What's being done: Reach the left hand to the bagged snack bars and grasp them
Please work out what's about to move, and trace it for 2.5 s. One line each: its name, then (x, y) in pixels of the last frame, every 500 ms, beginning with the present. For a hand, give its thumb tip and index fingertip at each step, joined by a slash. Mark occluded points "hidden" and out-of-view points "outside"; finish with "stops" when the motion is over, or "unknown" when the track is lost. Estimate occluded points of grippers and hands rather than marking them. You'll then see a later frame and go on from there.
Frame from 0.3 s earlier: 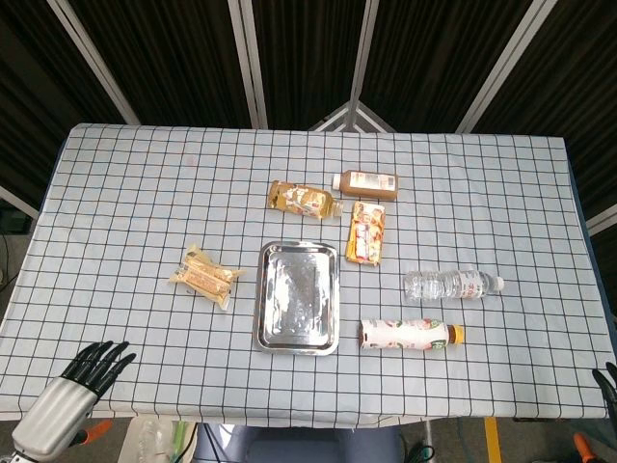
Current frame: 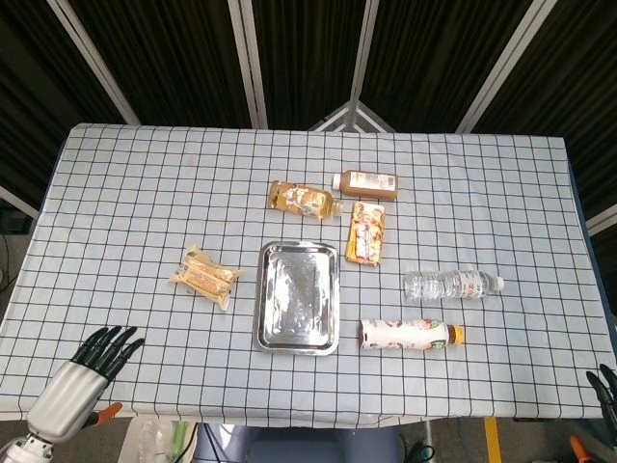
bagged snack bars: (206, 277) (206, 277) (206, 277) (206, 277) (208, 276) (263, 263)
left hand: (121, 405)/(144, 340) (161, 347)/(185, 287) (193, 309)/(217, 252) (205, 299)/(225, 252) (212, 293)/(224, 257) (263, 281)/(281, 245)
right hand: (573, 437)/(588, 372) (568, 418)/(582, 354) (568, 405)/(583, 340) (574, 402)/(591, 337) (576, 404)/(593, 340) (589, 401)/(614, 336)

